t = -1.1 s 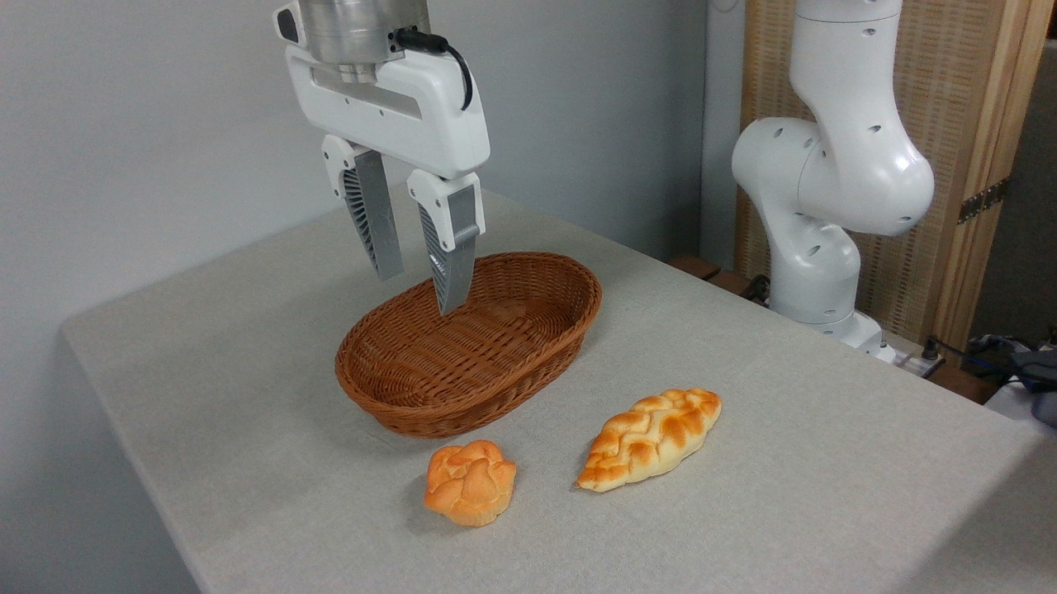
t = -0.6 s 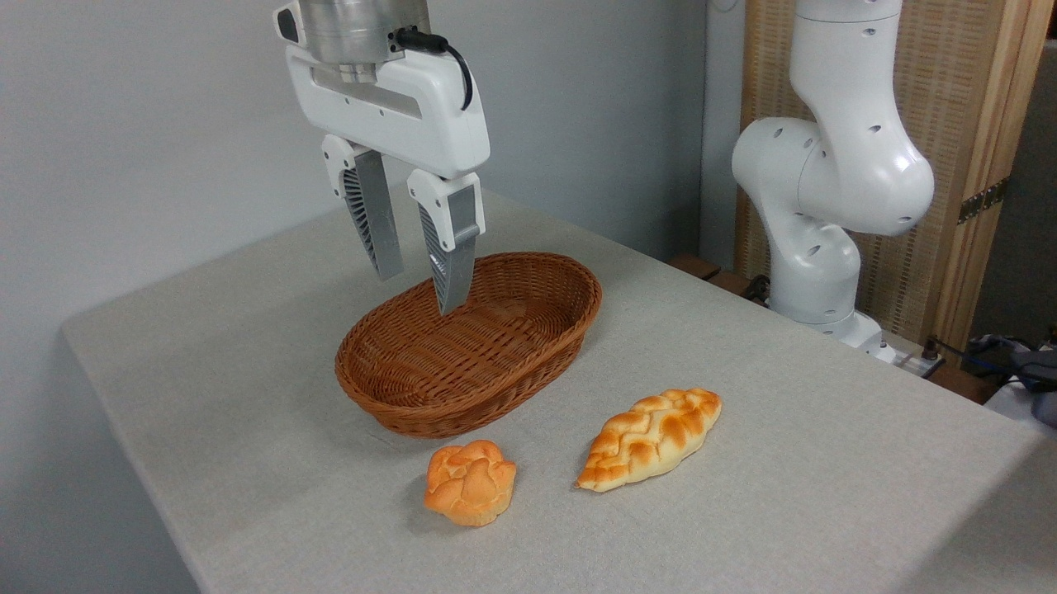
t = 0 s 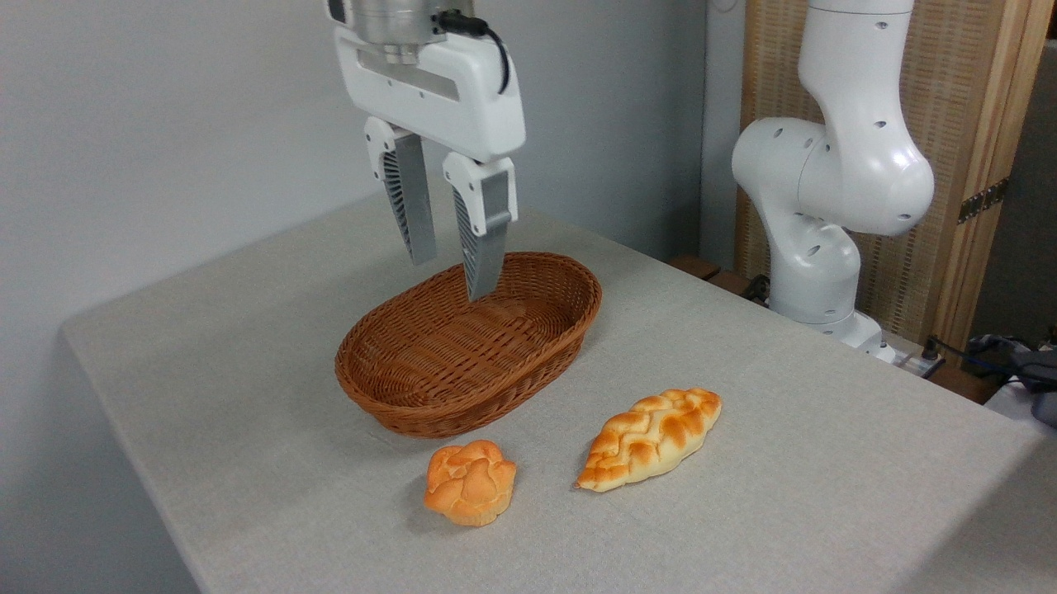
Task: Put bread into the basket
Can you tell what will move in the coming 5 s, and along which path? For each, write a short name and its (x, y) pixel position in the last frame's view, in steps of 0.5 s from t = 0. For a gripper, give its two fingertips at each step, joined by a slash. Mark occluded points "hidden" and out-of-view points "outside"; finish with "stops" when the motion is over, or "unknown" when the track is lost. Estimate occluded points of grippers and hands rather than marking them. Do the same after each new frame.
round orange bread roll: (469, 483) (469, 483) (469, 483) (469, 483) (470, 483) (472, 482) (473, 481) (476, 479) (469, 482) (441, 407) (419, 339)
robot gripper: (423, 262)/(479, 299) (459, 328)/(509, 375) (512, 404)/(533, 465) (513, 427)/(492, 483) (514, 447)/(460, 498) (517, 456)/(463, 502) (515, 457)/(466, 501) (507, 458)/(473, 493) (500, 457)/(469, 492) (461, 383)/(450, 415) (422, 311)/(434, 341)

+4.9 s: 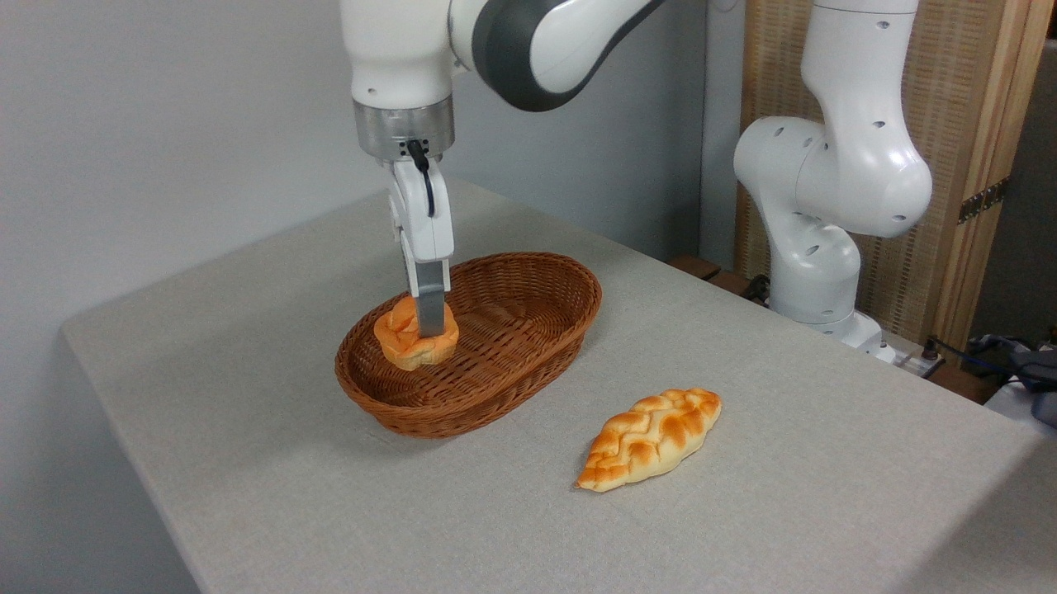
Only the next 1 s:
round orange bread roll: (416, 333) (431, 363) (444, 356)
robot gripper: (423, 309)/(433, 337) (420, 320)/(438, 356) (395, 302)/(431, 343)

